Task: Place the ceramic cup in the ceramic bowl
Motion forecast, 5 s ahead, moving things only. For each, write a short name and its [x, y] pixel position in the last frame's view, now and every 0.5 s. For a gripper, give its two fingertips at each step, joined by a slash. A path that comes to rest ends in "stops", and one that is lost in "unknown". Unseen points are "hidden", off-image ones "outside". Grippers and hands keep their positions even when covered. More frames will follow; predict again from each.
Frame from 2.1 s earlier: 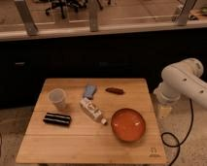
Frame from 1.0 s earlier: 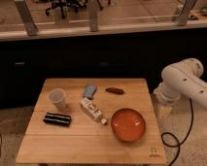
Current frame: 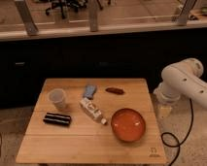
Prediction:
robot's right gripper: [158, 118]/[152, 94] [158, 118]/[152, 94] [158, 117]/[151, 94] [145, 113]/[139, 91] [136, 110]/[128, 88] [129, 107]/[121, 86] [119, 103]/[110, 83] [112, 101]/[101, 81] [104, 99]/[93, 80] [99, 97]/[87, 79] [94, 96]/[81, 79]

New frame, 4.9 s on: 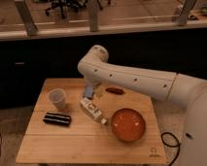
robot's right gripper: [96, 97]/[83, 79] [92, 96]/[78, 79] [85, 96]/[70, 80] [79, 96]/[62, 82] [74, 96]/[56, 83] [72, 97]/[54, 85] [70, 98]/[52, 87] [70, 100]/[51, 90] [70, 102]/[52, 93] [70, 105]/[52, 96] [67, 105]/[55, 99]

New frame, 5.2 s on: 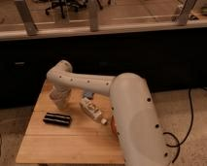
translucent white cup: [59, 98] [59, 95] [63, 92] [66, 90] [71, 89] [78, 89] [86, 91] [94, 93] [103, 95] [112, 98] [119, 102]
robot's right gripper: [64, 104]/[57, 101] [62, 100]/[60, 99] [66, 98]/[65, 97] [71, 96]/[70, 95] [76, 95]/[75, 94] [81, 95]/[80, 94] [89, 96]/[88, 95] [98, 98]/[96, 97] [107, 102]/[105, 100] [115, 106]/[114, 104] [122, 110]/[120, 108]

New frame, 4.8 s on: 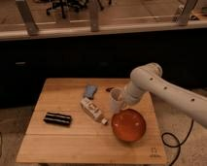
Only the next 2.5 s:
translucent white cup: [117, 100] [121, 104] [124, 107] [126, 109] [127, 111] [128, 112]
robot's right gripper: [119, 108]/[117, 106] [124, 111]/[122, 110] [127, 115]/[125, 113] [128, 118]/[126, 116] [128, 119]/[127, 117] [131, 123]/[126, 116]

